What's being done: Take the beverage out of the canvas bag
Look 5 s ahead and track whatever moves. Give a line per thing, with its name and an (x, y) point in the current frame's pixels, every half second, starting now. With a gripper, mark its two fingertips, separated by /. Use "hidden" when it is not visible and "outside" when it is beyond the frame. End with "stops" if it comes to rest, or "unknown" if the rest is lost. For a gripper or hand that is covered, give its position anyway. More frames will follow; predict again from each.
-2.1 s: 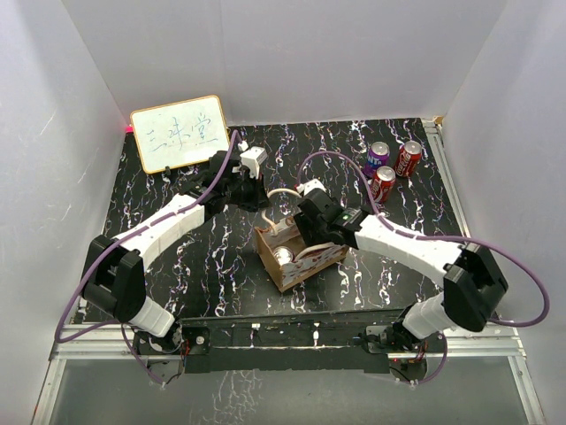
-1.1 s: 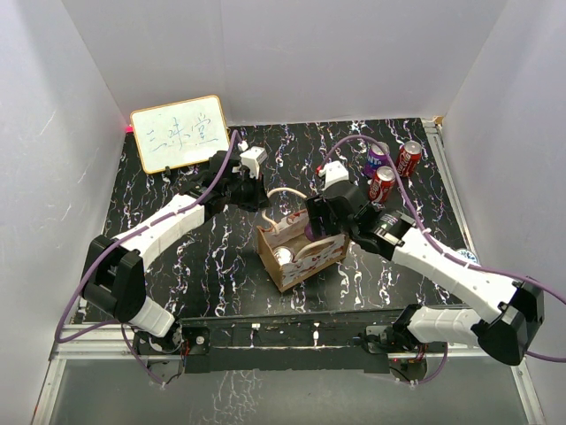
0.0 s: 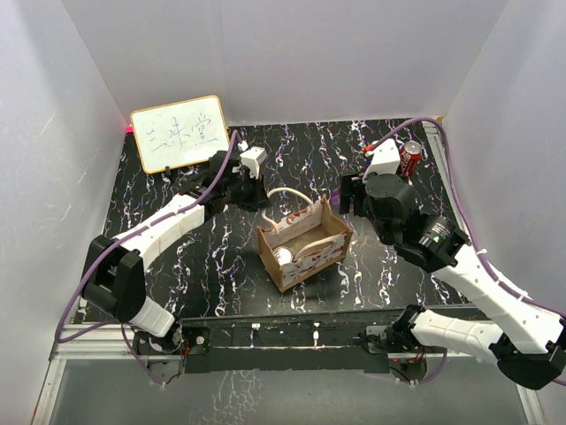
purple soda can: (345, 197) hidden (390, 217) (400, 207) (411, 198) (413, 194) (412, 192) (412, 192) hidden (412, 192) (412, 192)
robot's right gripper: (342, 187)/(371, 183) (368, 196)/(395, 197) (390, 203)/(414, 210) (418, 186)/(439, 197) (415, 179)/(436, 188) (410, 182)/(431, 190) (410, 171)/(440, 183) (391, 179)/(421, 190) (326, 191)/(351, 191) (279, 222)/(296, 213) (284, 261)/(296, 252)

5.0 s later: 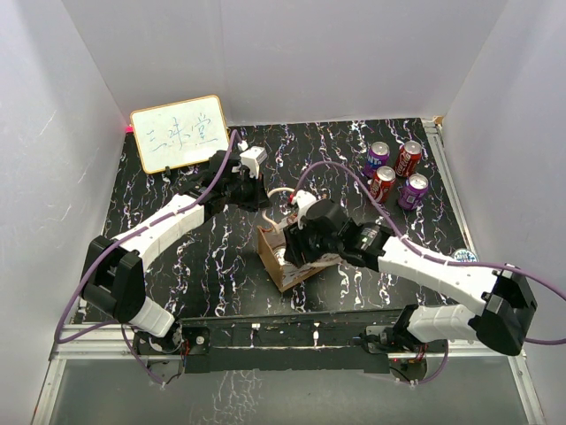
canvas bag: (302, 244) (296, 253) (295, 253) (293, 253) (290, 253) (287, 254) (290, 256) (293, 257) (297, 258) stops
robot's right gripper: (284, 257)/(296, 249) (274, 282)/(299, 263) (272, 266)/(299, 247) (271, 263)/(298, 245) (268, 261)/(289, 245) (254, 266)/(274, 248) (256, 267)/(276, 250) (259, 266)/(280, 250) (275, 259)/(296, 244) (278, 257)/(297, 242) (281, 254)/(299, 238)

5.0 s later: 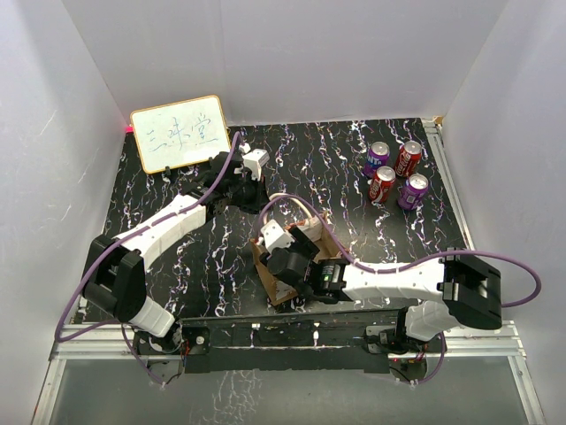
robot's right gripper: (281, 254)/(298, 238) (288, 248)/(303, 232) (293, 235)/(300, 227) (280, 244)/(306, 235) (287, 247)/(318, 238) (287, 250)/(315, 241) (288, 250)/(310, 243) (285, 246)/(307, 238) (286, 234)/(309, 226) (298, 210)/(323, 202) (323, 195)/(351, 190)

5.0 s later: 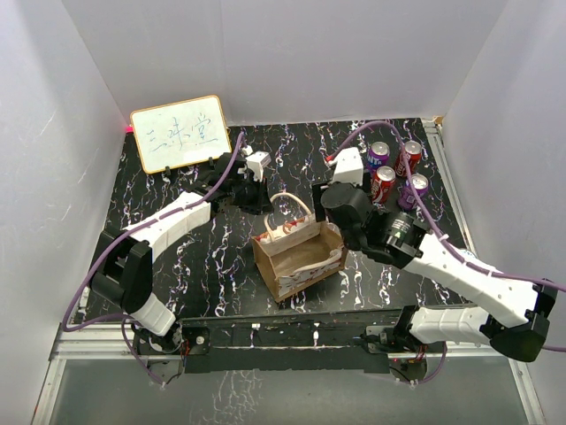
robot's left gripper: (272, 209)/(273, 209) (272, 209)/(273, 209) (273, 209)/(273, 209) (273, 209)/(273, 209) (272, 208)/(273, 208) (272, 208)/(273, 208) (269, 207)/(276, 209) (260, 203)/(283, 210) (254, 190)/(279, 198) (235, 172)/(263, 181) (242, 194)/(267, 198)
robot's right gripper: (323, 195)/(350, 190) (375, 195)/(401, 198) (386, 210)/(409, 216) (383, 210)/(406, 217) (382, 216)/(404, 222) (381, 215)/(403, 221) (375, 205)/(406, 213) (358, 200)/(390, 204) (317, 201)/(350, 196) (341, 198)/(377, 194) (343, 205)/(378, 198)

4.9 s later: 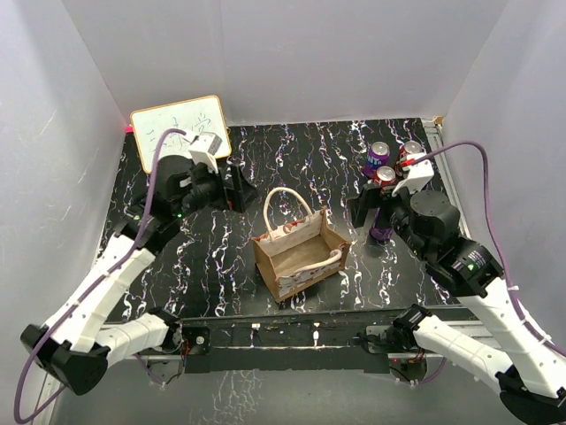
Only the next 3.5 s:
canvas bag: (300, 252) (300, 251) (286, 236) (293, 230) (303, 235) (307, 240) stops
robot's left gripper: (234, 185)/(261, 191) (280, 218)/(288, 219) (292, 216)/(293, 216) (306, 207)/(306, 207) (280, 215)/(288, 215) (229, 195)/(258, 196) (171, 164)/(206, 169) (162, 166)/(198, 172)
robot's right gripper: (347, 200)/(383, 194) (330, 229)/(361, 218) (330, 229)/(361, 218) (329, 229)/(360, 218) (330, 228)/(361, 217) (347, 204)/(382, 194) (396, 182)/(436, 173) (403, 178)/(444, 171)

